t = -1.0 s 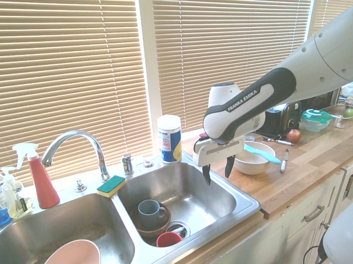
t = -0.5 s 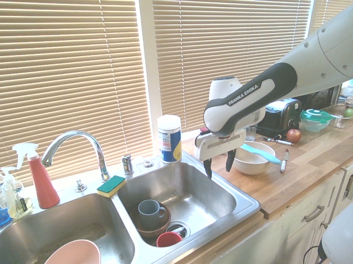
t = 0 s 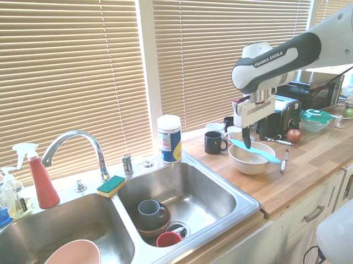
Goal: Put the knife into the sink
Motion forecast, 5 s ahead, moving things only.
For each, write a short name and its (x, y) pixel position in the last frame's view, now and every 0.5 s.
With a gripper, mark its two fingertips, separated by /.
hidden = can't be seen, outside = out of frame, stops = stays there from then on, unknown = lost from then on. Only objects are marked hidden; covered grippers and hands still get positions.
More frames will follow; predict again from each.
light blue knife: (256, 152) (256, 152) (256, 152) (256, 152) (255, 152) (253, 152) (254, 135) (224, 143) (203, 171) (193, 204) (188, 217)
robot gripper with black fingers: (249, 148)/(262, 141) (250, 154)/(263, 147) (248, 157)/(262, 151) (252, 161)/(262, 156) (256, 161)/(261, 157) (254, 161)/(259, 157) (254, 144)/(257, 141) (225, 153)/(228, 150) (202, 179)/(207, 175) (191, 209)/(197, 206) (187, 223)/(193, 220)

